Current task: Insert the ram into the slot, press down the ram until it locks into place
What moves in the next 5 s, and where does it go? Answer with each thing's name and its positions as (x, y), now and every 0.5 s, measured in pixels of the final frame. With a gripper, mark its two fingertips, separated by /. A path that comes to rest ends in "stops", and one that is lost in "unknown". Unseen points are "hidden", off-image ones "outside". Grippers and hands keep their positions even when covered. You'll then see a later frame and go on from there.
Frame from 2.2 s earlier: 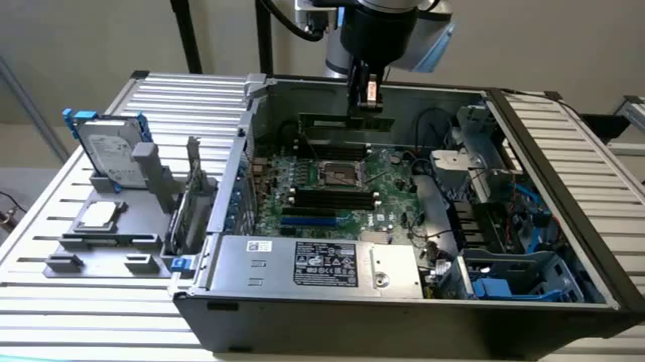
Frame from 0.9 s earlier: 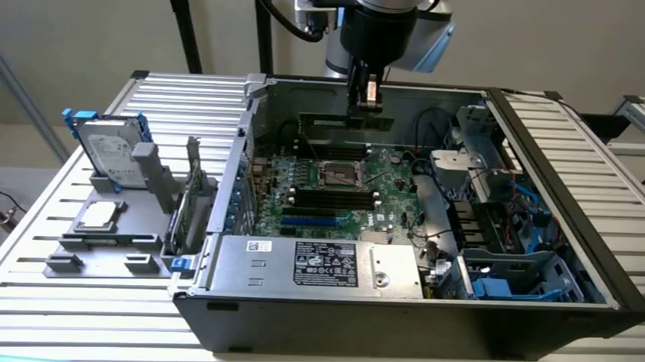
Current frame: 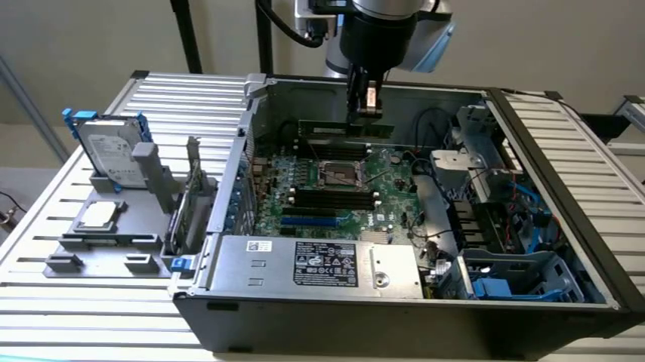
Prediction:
green RAM stick: (346, 130) (345, 135) (344, 140) (344, 145) (343, 149) (342, 154) (342, 158) (341, 163) (340, 168) (339, 172) (338, 176)
gripper: (353, 125)/(353, 126) (352, 130)/(353, 131) (351, 135)/(351, 136) (350, 139)/(351, 141) (349, 144)/(350, 146) (348, 149)/(349, 150) (347, 153)/(348, 154) (346, 157)/(347, 159) (345, 161)/(345, 163) (344, 165)/(344, 167) (343, 169)/(343, 170)

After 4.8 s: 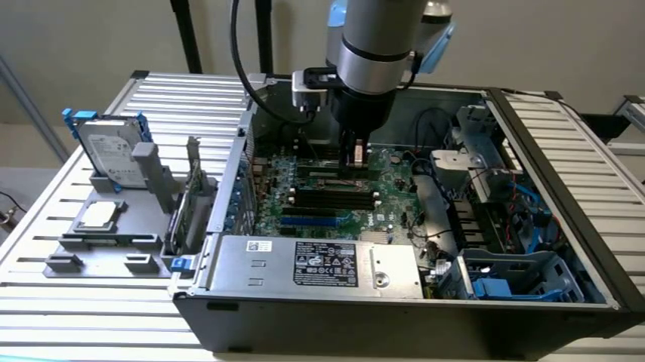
green RAM stick: (339, 175) (338, 178) (336, 182) (336, 185) (335, 187) (335, 188) (334, 190) stops
gripper: (343, 167)/(343, 169) (342, 171)/(342, 172) (341, 174)/(342, 176) (341, 177)/(341, 178) (340, 179)/(340, 180) (340, 180)/(340, 182) (340, 182)/(340, 183) (339, 183)/(340, 185) stops

